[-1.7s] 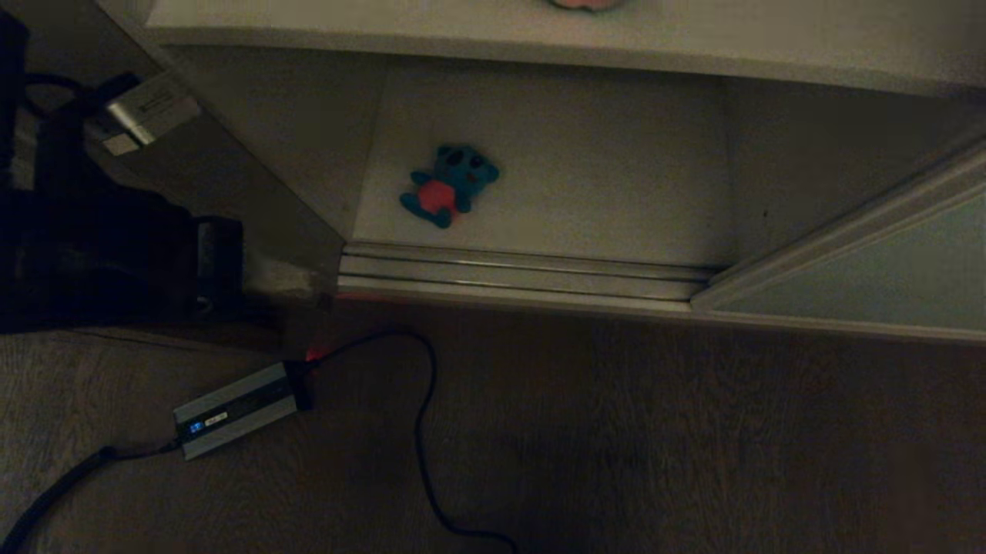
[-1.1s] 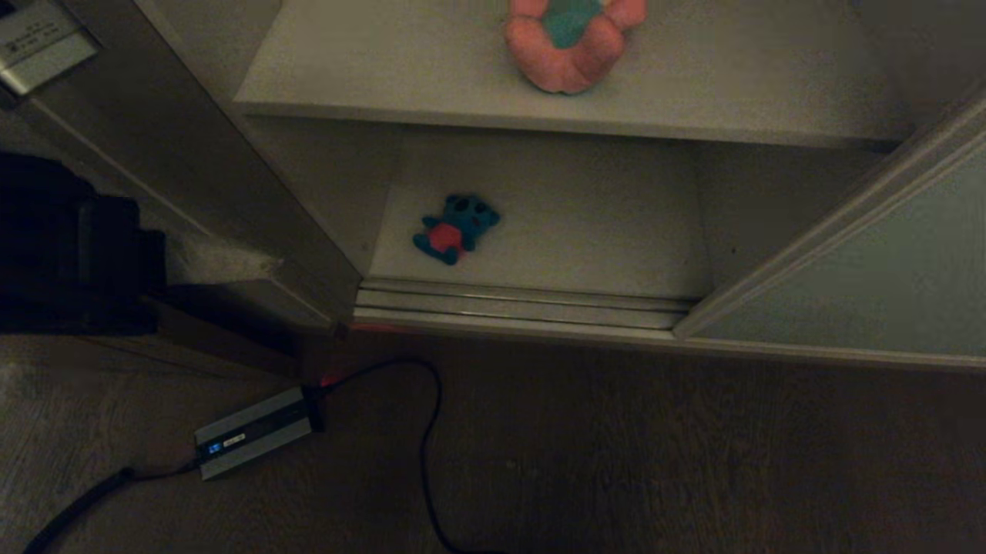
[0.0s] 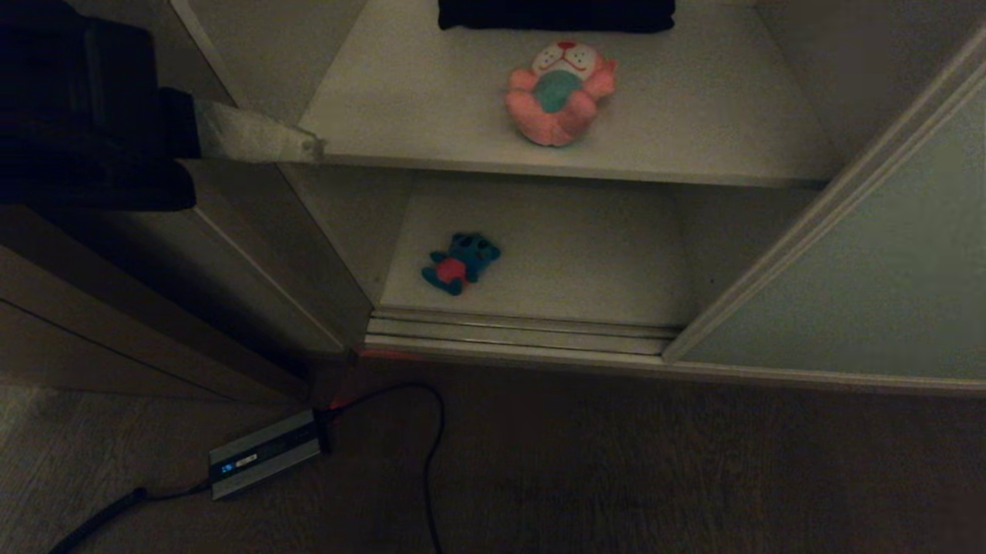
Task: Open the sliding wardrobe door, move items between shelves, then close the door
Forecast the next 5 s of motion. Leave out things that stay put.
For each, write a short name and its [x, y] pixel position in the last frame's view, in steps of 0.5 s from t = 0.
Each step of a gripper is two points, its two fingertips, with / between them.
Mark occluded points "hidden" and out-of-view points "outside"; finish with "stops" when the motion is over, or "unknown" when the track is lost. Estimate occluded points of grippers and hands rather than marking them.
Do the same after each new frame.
pink plush lion: [559, 92] [568, 137] [575, 163] [575, 163] [576, 163] [579, 163] [577, 164] [557, 130] [531, 83] [501, 63] [470, 52]
pale green sliding wardrobe door: [881, 259] [886, 334] [890, 377] [890, 377] [890, 377] [890, 377] [890, 377] [890, 377] [890, 377] [888, 345] [884, 300]
robot's left gripper: [311, 139]/[312, 139] [368, 147]/[369, 147] [395, 101]/[415, 99] [451, 109]/[518, 82] [498, 173]/[572, 149] [514, 192]/[591, 170] [527, 189]/[562, 180] [533, 146]/[541, 144] [491, 102]/[500, 99] [436, 78]/[444, 75] [409, 69]/[419, 66]

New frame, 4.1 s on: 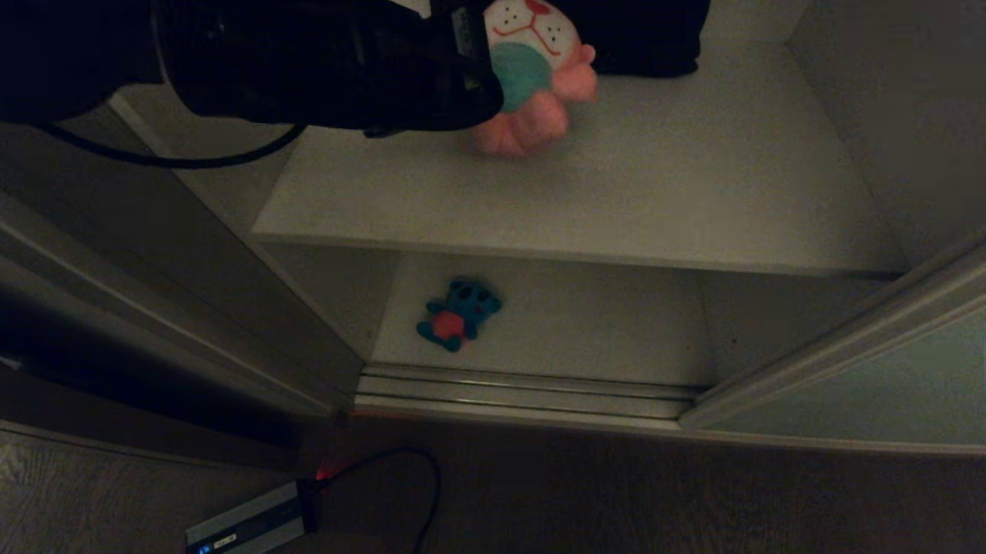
pink plush lion: [524, 71] [493, 60] [462, 49] [436, 45] [405, 59] [399, 142] [411, 265] [436, 356] [482, 368] [507, 351] [509, 304]
pale green sliding wardrobe door: [890, 377] [887, 333] [883, 289] [881, 269] [881, 268] [883, 272] [887, 279] [890, 281] [892, 276] [896, 273] [903, 271]
robot's left gripper: [480, 92]/[488, 89] [427, 81]/[436, 78] [404, 61]/[414, 58] [388, 54]/[397, 52] [351, 71]/[360, 69] [334, 154]/[344, 153] [336, 285]/[344, 287] [366, 367]/[374, 370] [443, 376]/[451, 378] [473, 370]/[481, 370] [487, 312]/[494, 312]

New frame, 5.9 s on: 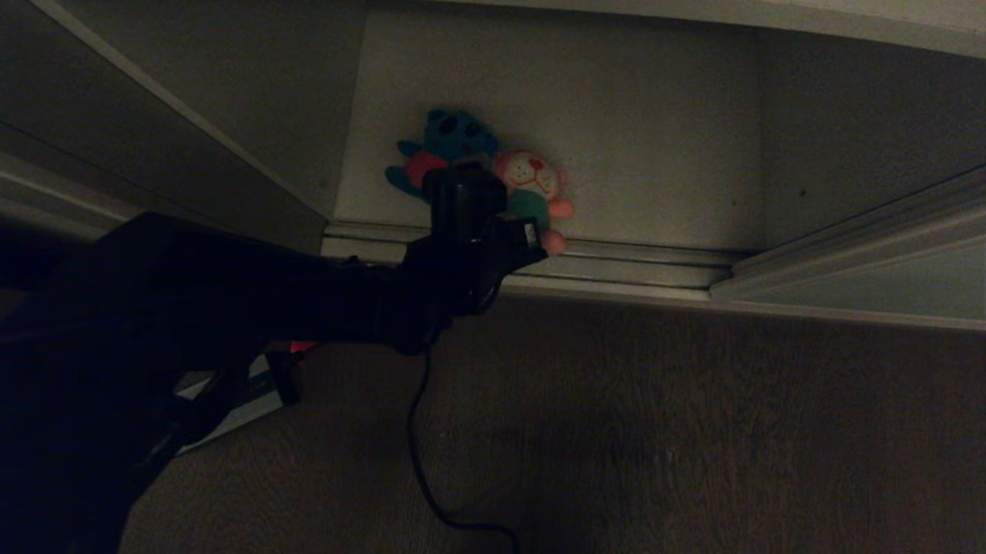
robot's left gripper: [511, 223]/[517, 222] [499, 205]/[504, 204] [503, 197]/[518, 195] [489, 198]/[533, 191] [452, 145]/[515, 130] [434, 271]/[438, 271] [291, 377]/[293, 377] [70, 467]/[71, 468] outside outside outside

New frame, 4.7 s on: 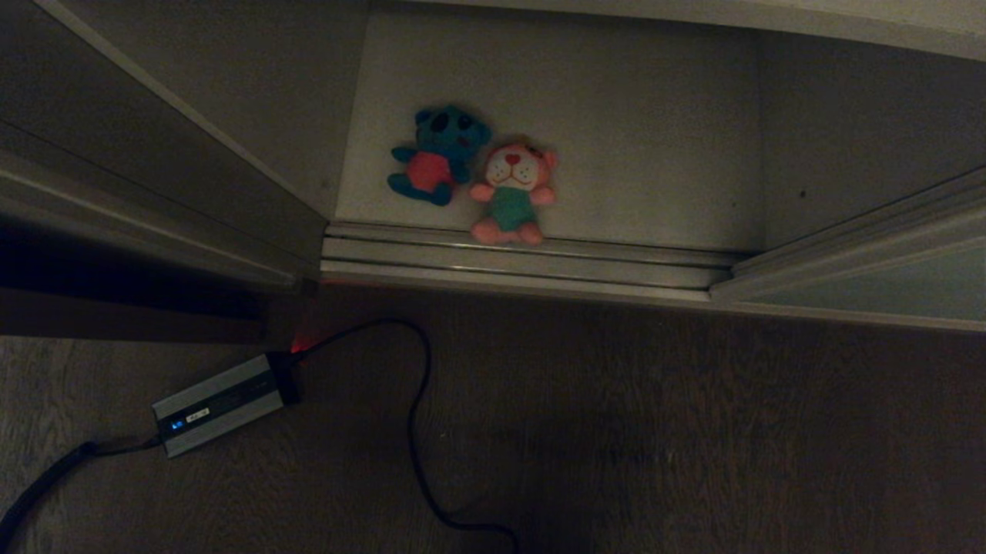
pink plush lion: [513, 191] [513, 194] [513, 207] [512, 235] [512, 263] [511, 289] [510, 311] [512, 320] stops
pale green sliding wardrobe door: [909, 268] [908, 270] [904, 273] [896, 276] [889, 274] [882, 268] [877, 260] stops

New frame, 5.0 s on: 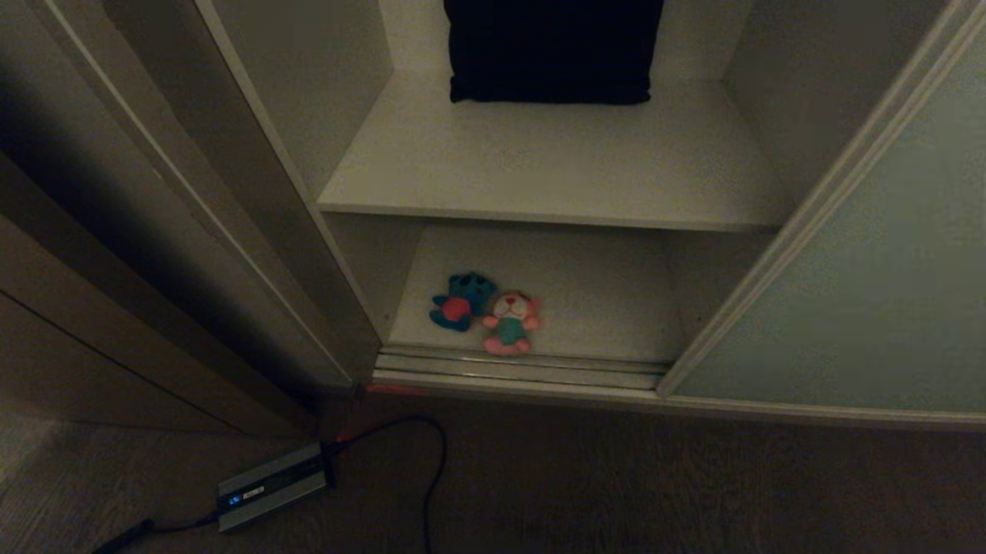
pale green sliding wardrobe door: [875, 252] [875, 252] [875, 252] [875, 252] [875, 252] [875, 252] [875, 252] [875, 252] [874, 251] [864, 244] [839, 229]
robot's right gripper: outside outside outside outside outside [963, 122]/[964, 124] [925, 119]/[926, 120] [936, 124]/[937, 125] [906, 138]/[907, 139] [871, 136]/[872, 137] [773, 152]/[773, 153]

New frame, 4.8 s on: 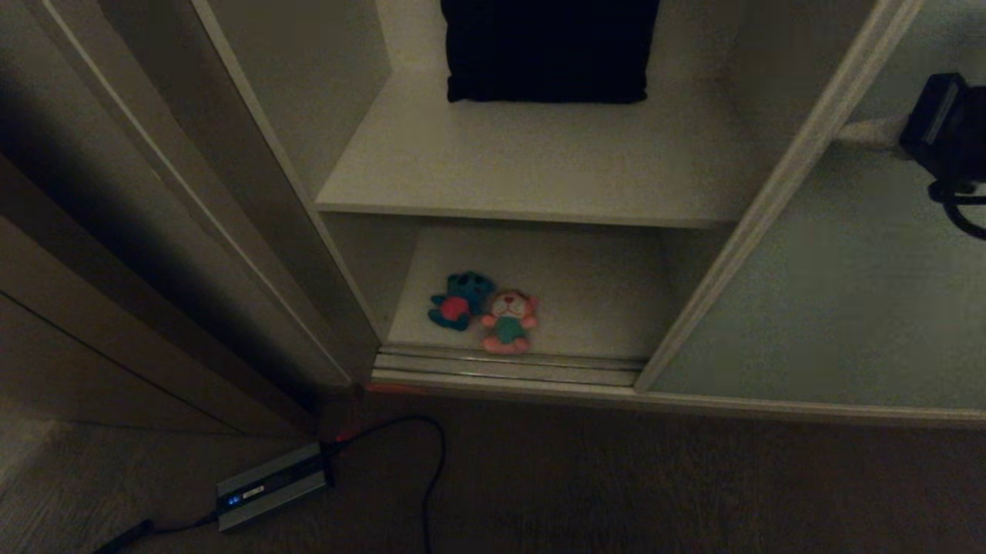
pale green sliding wardrobe door: [853, 237] [815, 218] [772, 205] [730, 194] [696, 185] [673, 180] [659, 178] [652, 176] [650, 175] [646, 175] [632, 172]
robot's right gripper: [819, 145]/[820, 146] [741, 161]/[742, 162] [853, 157]/[854, 158] outside outside outside outside outside outside outside outside

